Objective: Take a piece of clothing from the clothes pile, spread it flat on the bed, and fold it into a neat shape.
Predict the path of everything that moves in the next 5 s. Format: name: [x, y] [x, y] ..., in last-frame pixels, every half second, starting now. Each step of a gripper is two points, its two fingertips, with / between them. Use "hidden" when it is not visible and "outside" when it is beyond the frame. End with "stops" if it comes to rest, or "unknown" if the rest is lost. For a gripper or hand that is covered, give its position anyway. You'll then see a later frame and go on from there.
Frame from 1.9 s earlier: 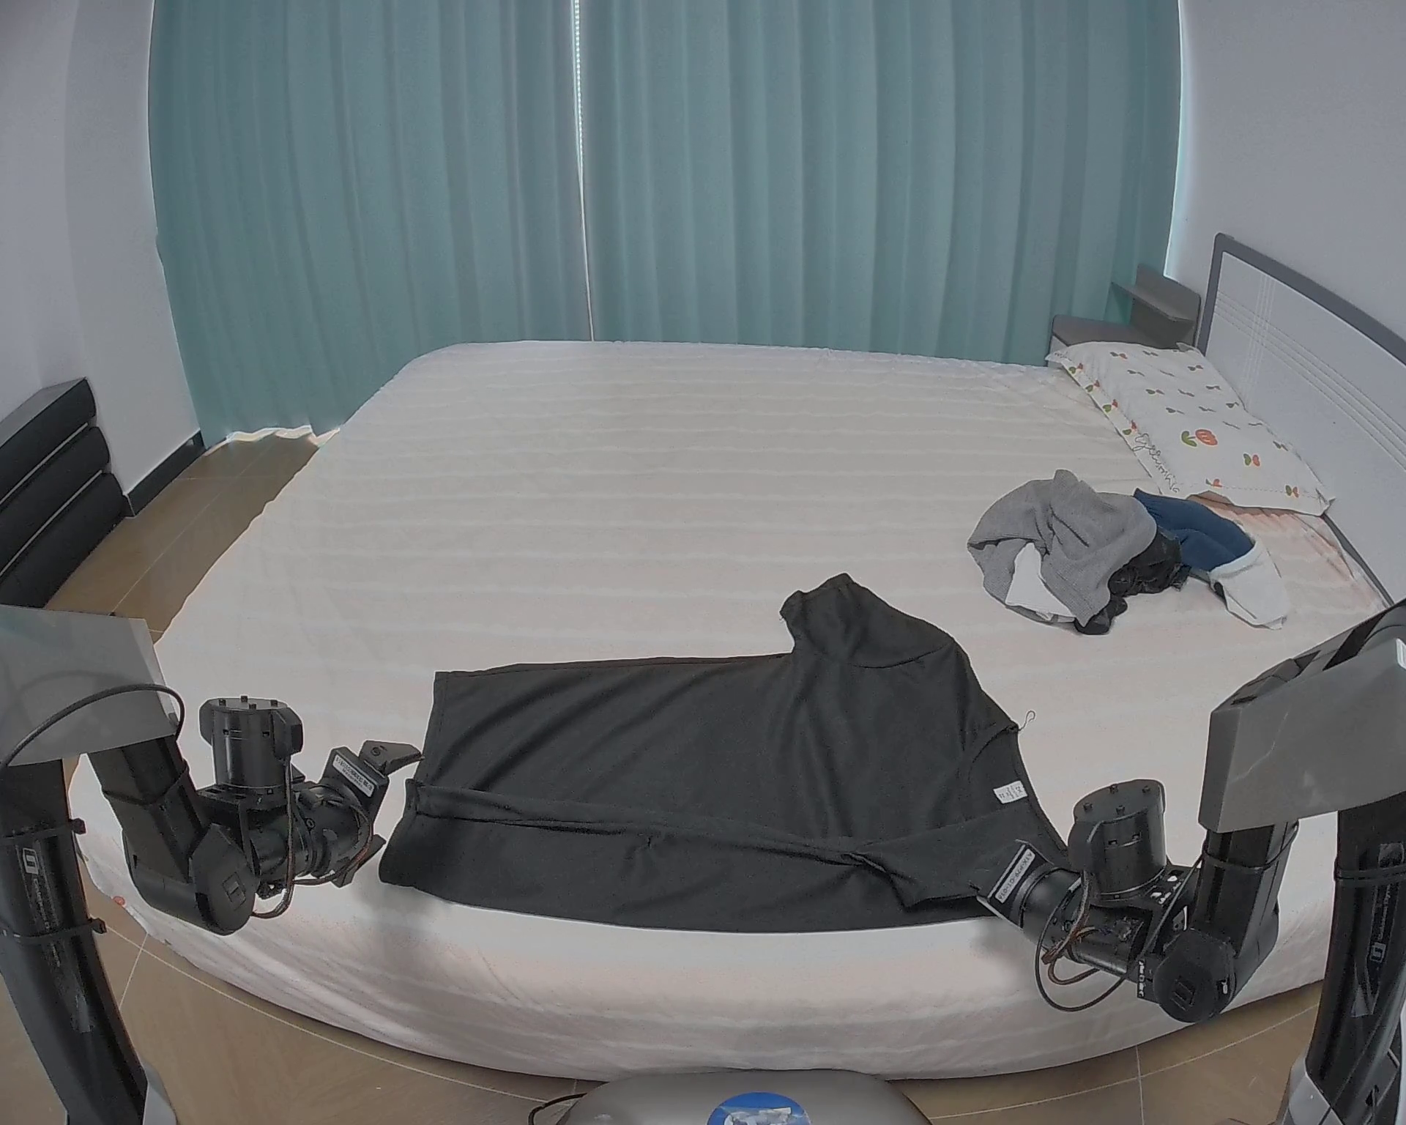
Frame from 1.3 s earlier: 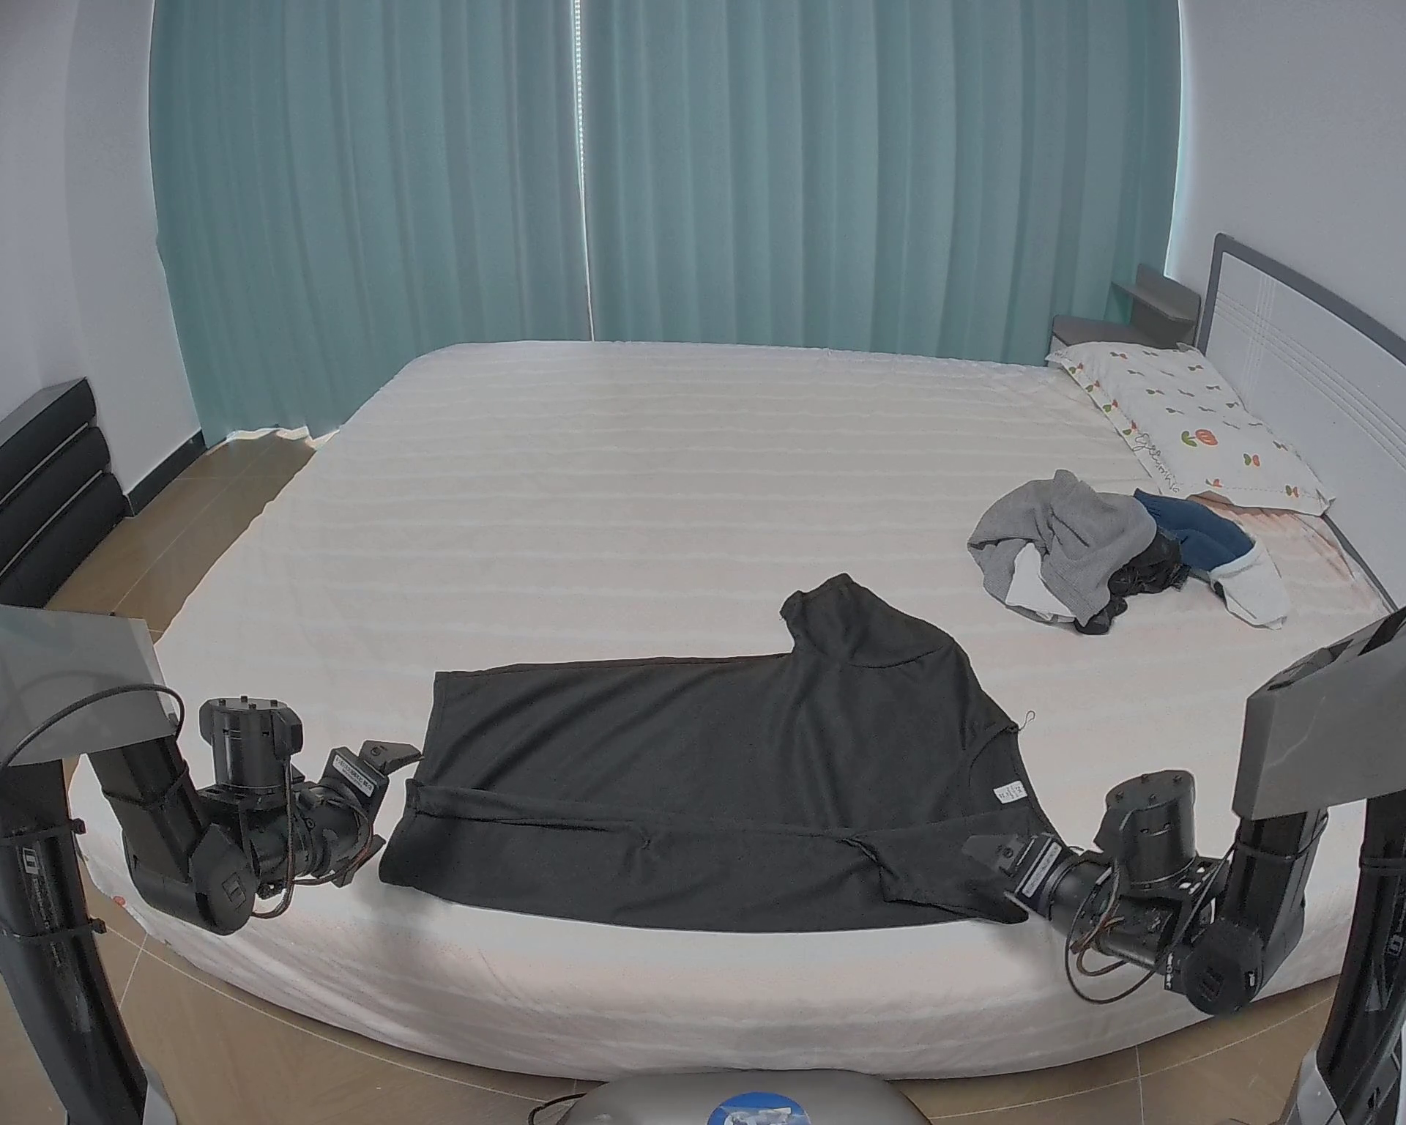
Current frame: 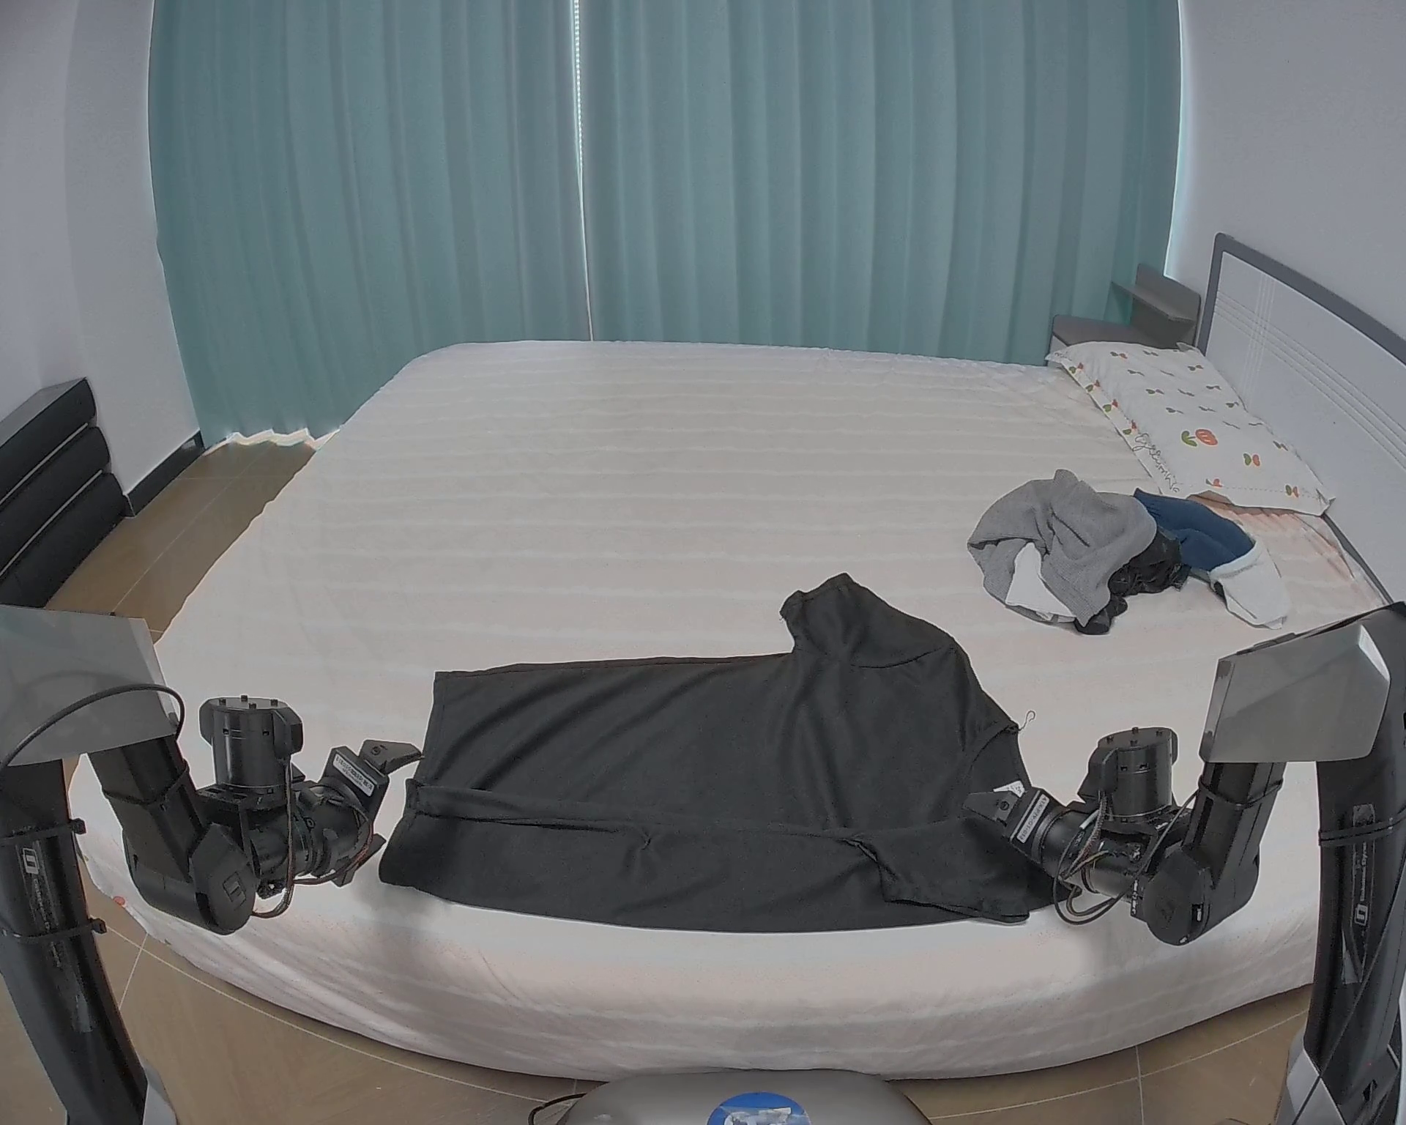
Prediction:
robot's left gripper: [381, 838]/[415, 755] [383, 827]/[418, 746] [377, 814]/[417, 733] [408, 802]/[472, 732] [444, 830]/[518, 772] [423, 774]/[477, 702] [372, 763]/[419, 683] [373, 855]/[433, 783] [391, 897]/[459, 834] [394, 900]/[465, 841] [415, 873]/[456, 837]
robot's right gripper: [976, 792]/[1029, 833] [1018, 795]/[1021, 798] [1007, 750]/[1060, 802] [1025, 739]/[1076, 795] [1024, 740]/[1075, 796] [1023, 743]/[1074, 799] [1026, 747]/[1076, 802] [1027, 747]/[1078, 803] [1021, 755]/[1074, 810] [1018, 762]/[1071, 816] [995, 774]/[1054, 826]

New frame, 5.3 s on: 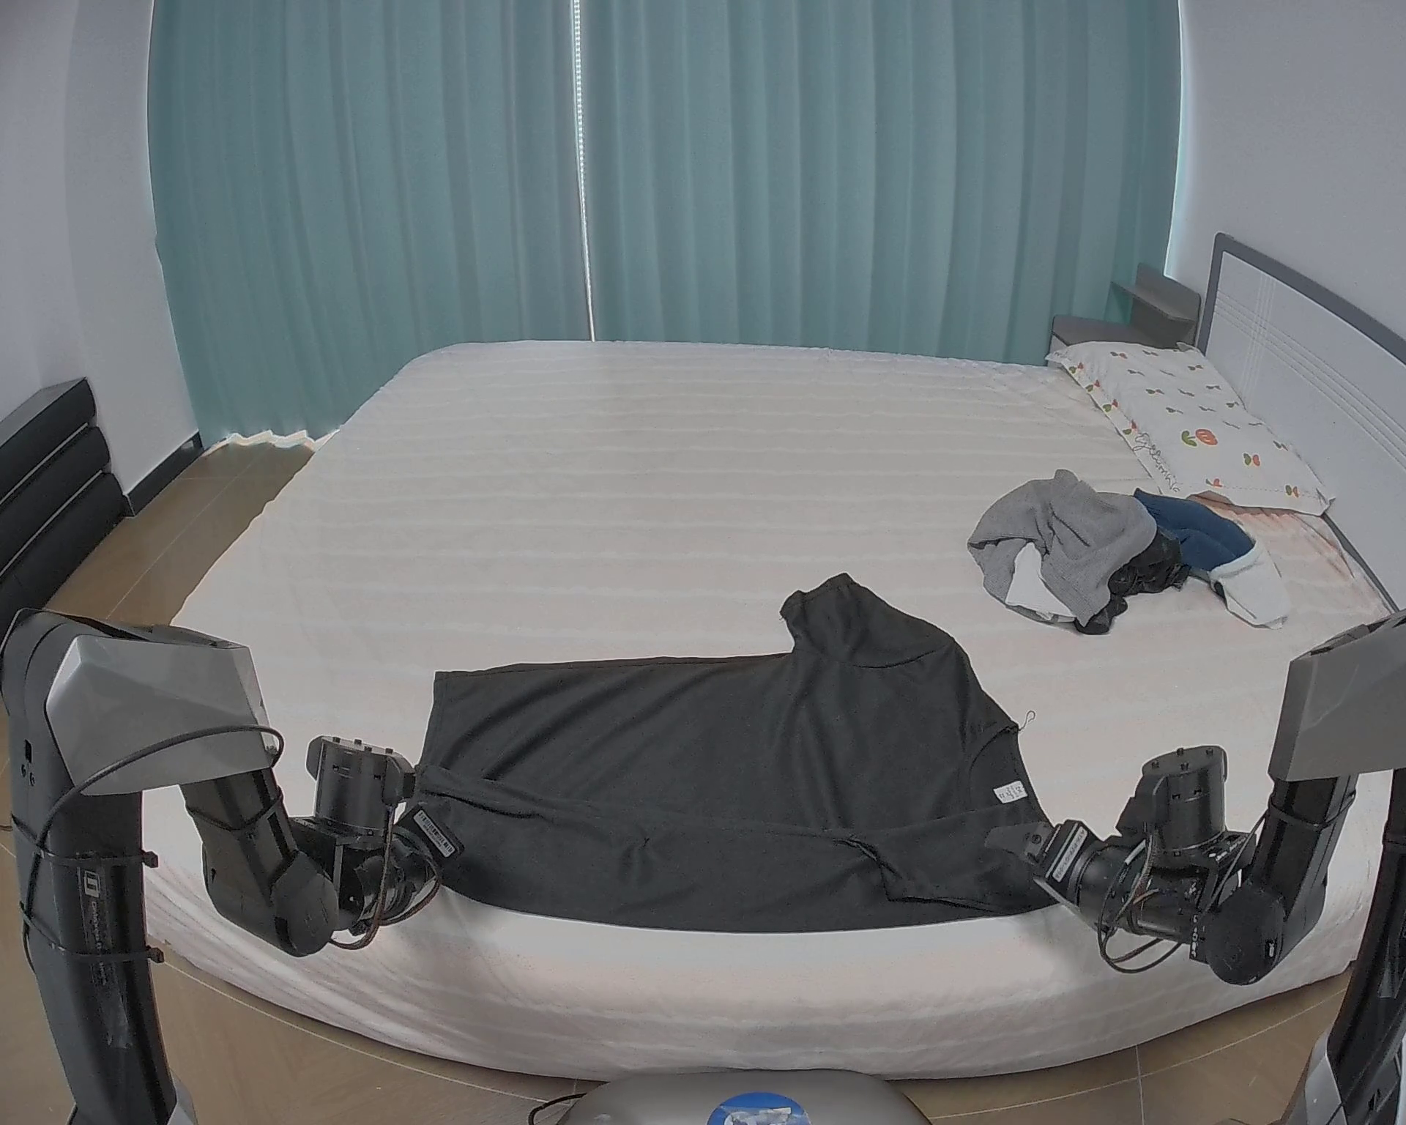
black T-shirt: [747, 780] [747, 780] [746, 780] [744, 782] [740, 787] [735, 792] [730, 797] [728, 804] [727, 806] [726, 809] [721, 822]
robot's left gripper: [433, 854]/[438, 850] [431, 857]/[435, 853] [431, 859]/[435, 855] [428, 852]/[432, 848] [412, 888]/[417, 885] [392, 881]/[396, 878] [379, 892]/[384, 889] [354, 916]/[419, 887] [318, 871]/[393, 825] [307, 825]/[378, 772] [309, 827]/[377, 771]
robot's right gripper: [994, 835]/[1054, 887] [982, 870]/[1045, 919] [982, 859]/[1022, 890] [995, 881]/[999, 884] [1013, 889]/[1017, 892] [1020, 880]/[1024, 883] [1024, 882]/[1028, 885] [993, 886]/[1039, 912] [1032, 836]/[1098, 881] [1019, 785]/[1079, 836] [1005, 804]/[1063, 855]

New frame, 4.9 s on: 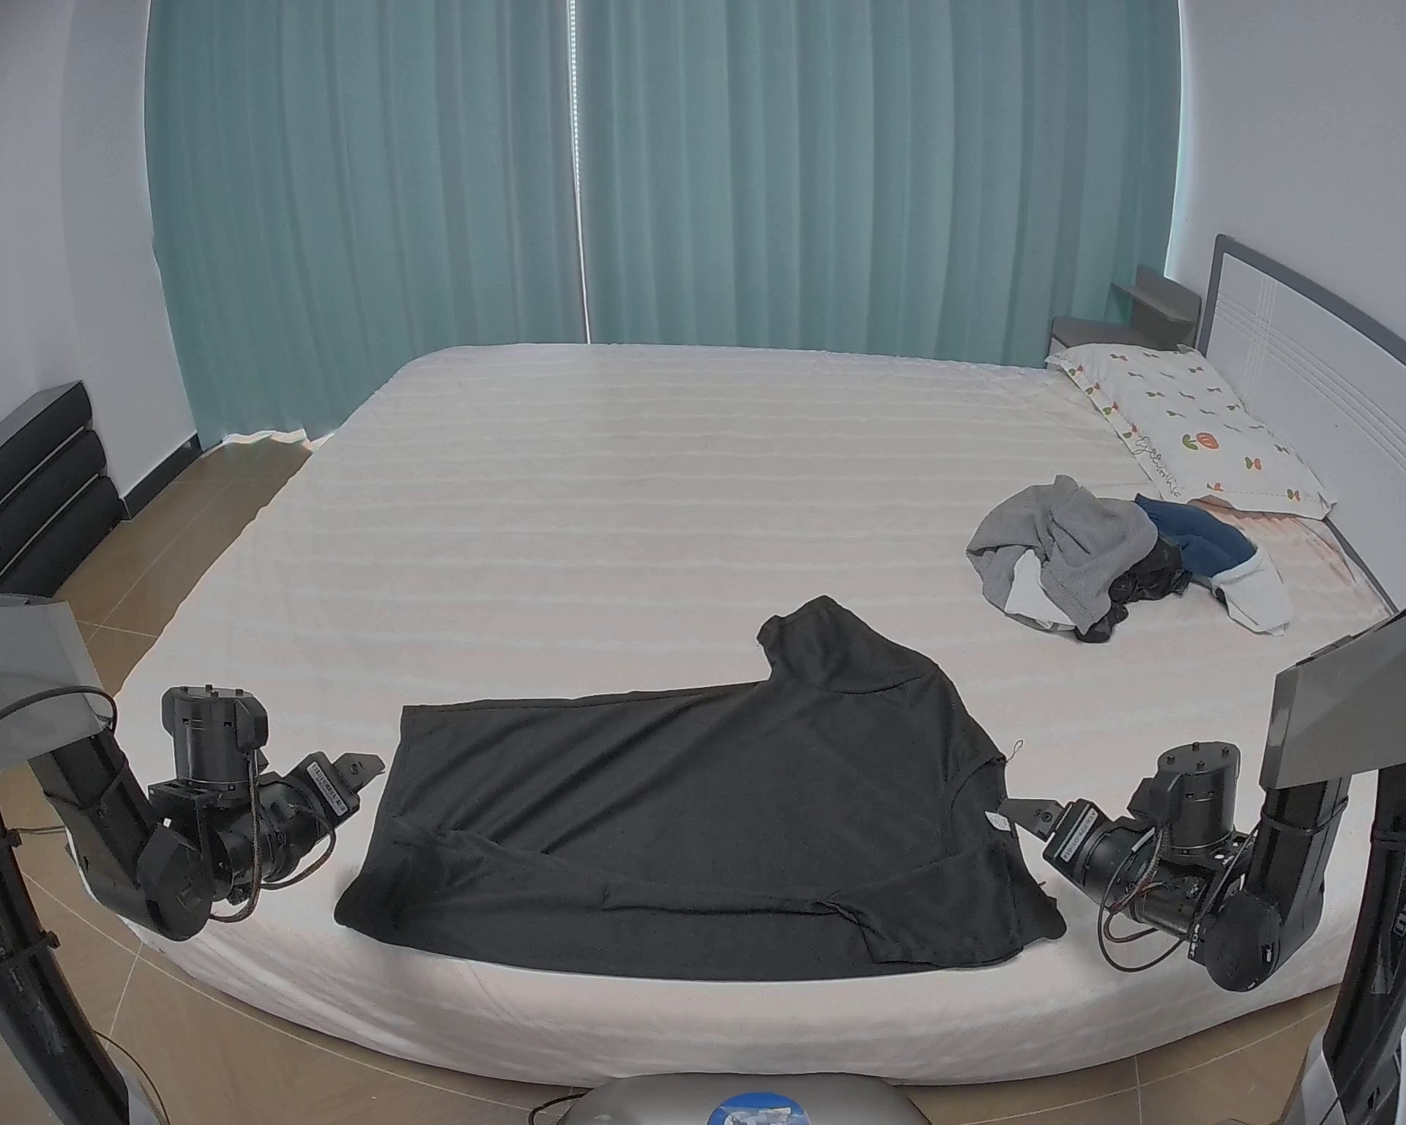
black T-shirt: [721, 820] [725, 831] [732, 831] [738, 832] [749, 833] [758, 835] [758, 841] [758, 828] stops
robot's left gripper: [308, 825]/[376, 768] [311, 832]/[379, 776] [315, 834]/[383, 778] [319, 837]/[387, 781] [321, 838]/[388, 781] [330, 793]/[393, 731] [379, 748]/[444, 688] [408, 726]/[473, 678] [425, 725]/[487, 679] [434, 732]/[496, 688] [447, 691]/[450, 688]

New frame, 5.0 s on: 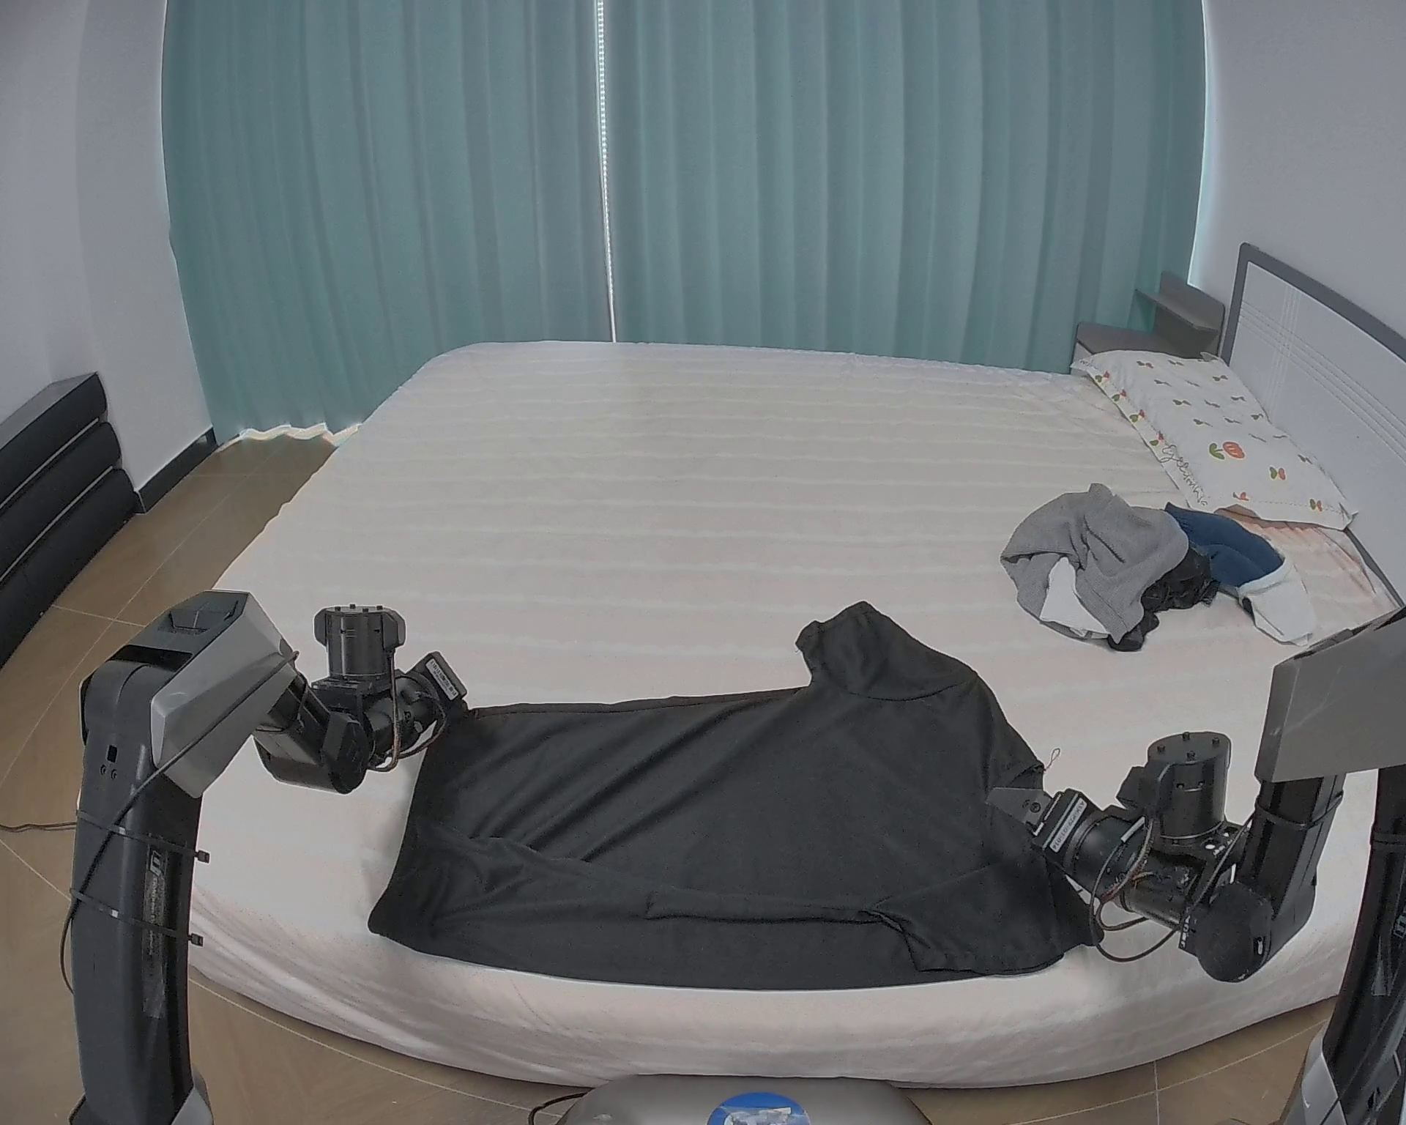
robot's left gripper: [447, 691]/[450, 688] [445, 700]/[448, 697] [444, 711]/[447, 708] [444, 714]/[447, 711] [443, 710]/[446, 708] [436, 691]/[439, 687] [417, 669]/[420, 666] [421, 672]/[426, 666] [402, 679]/[460, 617] [429, 705]/[487, 660] [436, 715]/[495, 675]
robot's right gripper: [997, 783]/[1057, 832] [964, 681]/[1034, 720] [934, 634]/[1003, 664] [923, 643]/[990, 673] [963, 657]/[966, 659] [980, 632]/[984, 634] [1003, 618]/[1006, 621] [1002, 633]/[1005, 635] [998, 640]/[1001, 643] stops

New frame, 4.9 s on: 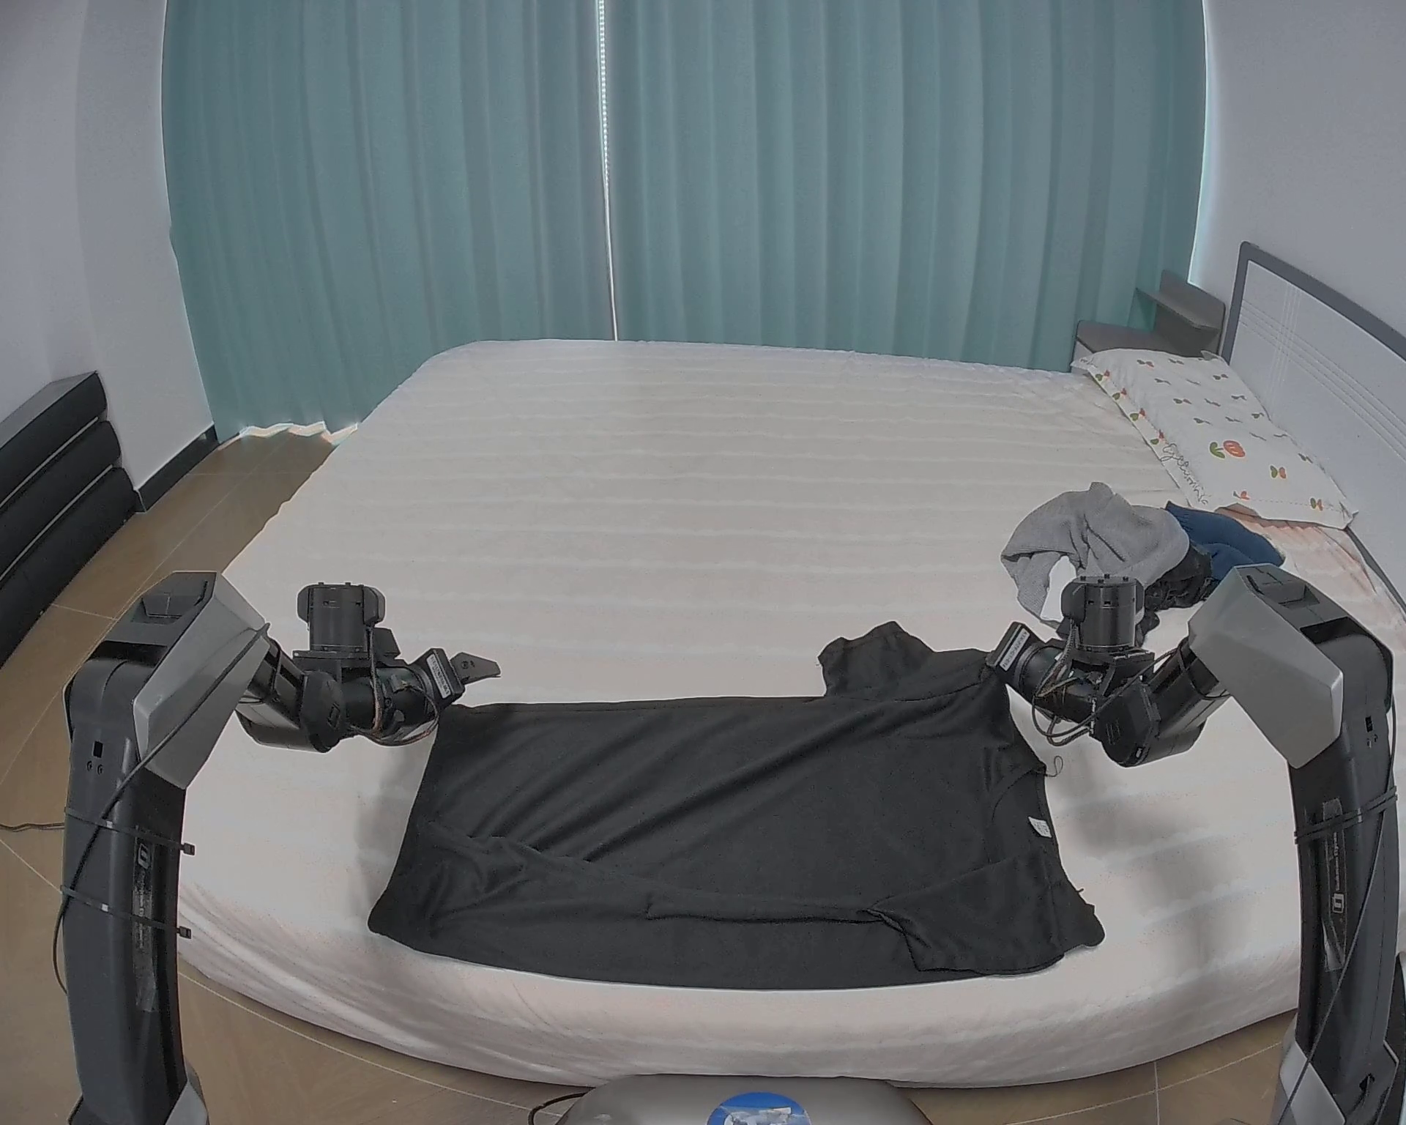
black T-shirt: [760, 826] [760, 826] [752, 823] [745, 820] [741, 816] [735, 813] [732, 824] [734, 838] [738, 854] [742, 869] [743, 872]
robot's left gripper: [436, 713]/[495, 673] [447, 710]/[481, 687] [447, 692]/[451, 689] [428, 674]/[433, 671] [417, 665]/[421, 662] [400, 657]/[404, 654] [396, 669]/[400, 666] [387, 720]/[392, 719] [385, 801]/[390, 801] [387, 826]/[392, 826] [352, 821]/[431, 824]
robot's right gripper: [994, 649]/[997, 652] [992, 652]/[995, 654] [995, 649]/[998, 652] [999, 629]/[1002, 631] [999, 629]/[1002, 631] [1006, 628]/[1008, 630] [1015, 649]/[1018, 652] [1029, 739]/[1033, 740] [1039, 794]/[1042, 794] [1035, 835]/[1040, 835] [1002, 820]/[1069, 820]

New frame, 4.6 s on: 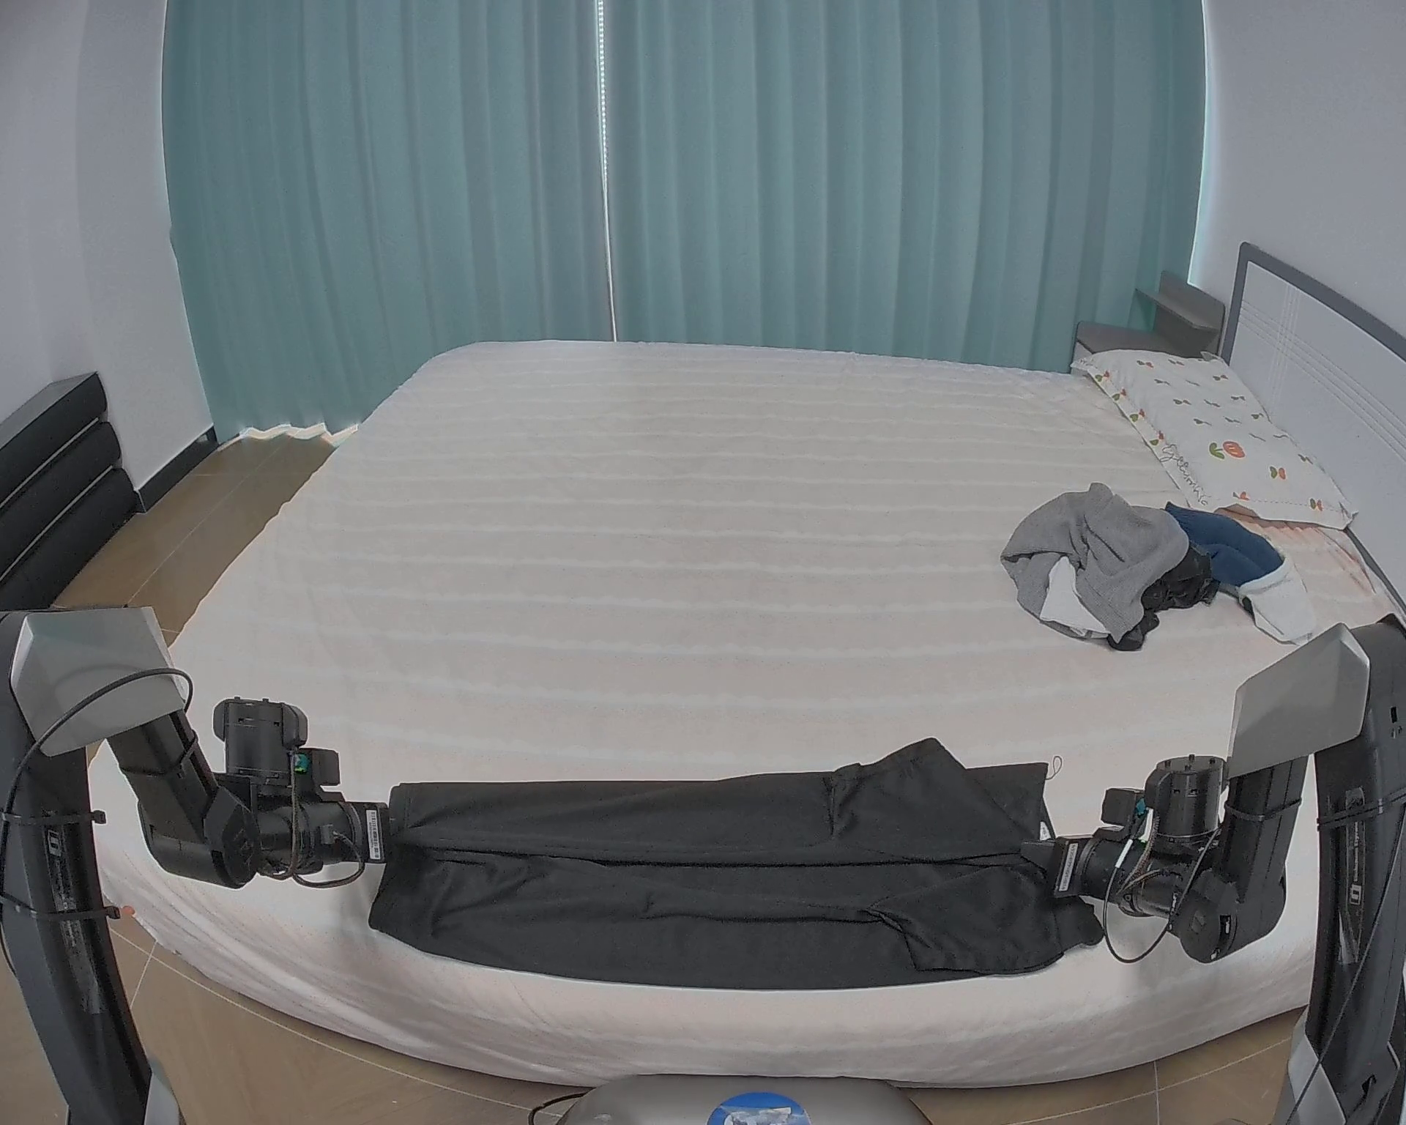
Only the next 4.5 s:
robot's left gripper: [387, 826]/[392, 826] [348, 814]/[427, 816] [343, 761]/[407, 715] [384, 787]/[448, 734] [394, 795]/[446, 755] [398, 767]/[401, 763] stops
robot's right gripper: [1025, 837]/[1044, 836] [1009, 803]/[1075, 808] [1020, 744]/[1074, 779] [1011, 730]/[1058, 781] [1010, 736]/[1057, 786] [1002, 740]/[1051, 791] [989, 747]/[1039, 797] [987, 745]/[1038, 794] [1020, 742]/[1022, 744] [1004, 728]/[1049, 771]

